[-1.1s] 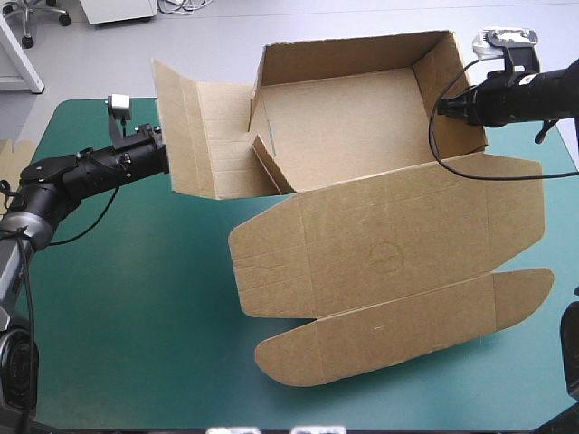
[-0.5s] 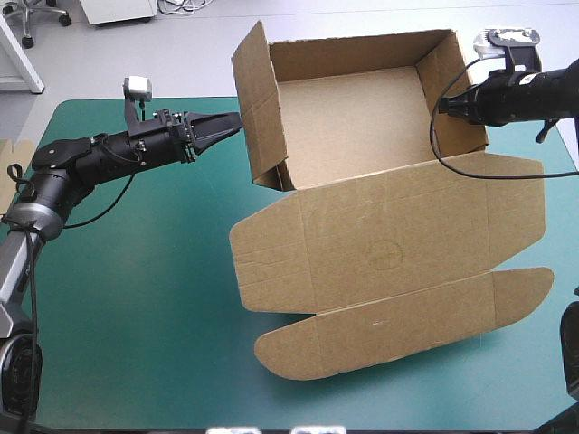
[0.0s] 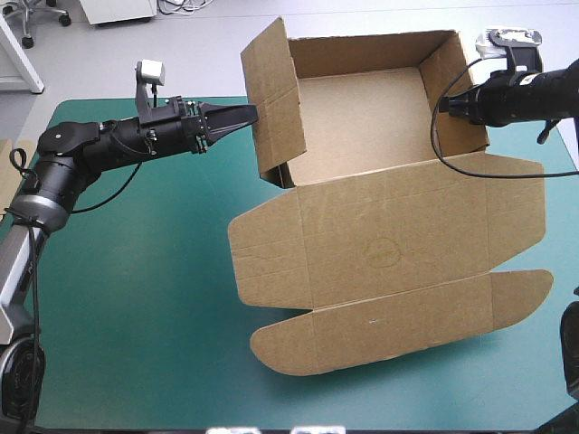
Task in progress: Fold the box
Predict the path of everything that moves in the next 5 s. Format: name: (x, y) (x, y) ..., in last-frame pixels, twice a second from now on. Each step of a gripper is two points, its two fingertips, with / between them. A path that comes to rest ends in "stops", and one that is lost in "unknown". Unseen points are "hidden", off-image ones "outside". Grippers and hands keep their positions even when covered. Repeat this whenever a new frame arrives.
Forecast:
brown cardboard box: (377, 199) (369, 204) (359, 211) (334, 235) (324, 235) (314, 244) (309, 253) (312, 260) (304, 264) (303, 259) (309, 259)
left gripper: (257, 110)/(258, 116) (267, 113)/(267, 119) (262, 121)/(262, 127) (251, 143)/(250, 149) (247, 141)/(245, 148) (239, 149)/(237, 156) (235, 159)/(232, 165) (238, 168)/(235, 174) (232, 172)/(229, 176) (233, 170)/(229, 173) (241, 174)/(237, 177)
right gripper: (439, 105)/(445, 107) (428, 110)/(435, 112) (417, 113)/(425, 115) (383, 129)/(391, 131) (375, 133)/(382, 135) (368, 143)/(376, 144) (365, 152)/(372, 152) (369, 160)/(376, 160) (368, 167)/(375, 167) (366, 168)/(374, 168) (369, 171)/(376, 171)

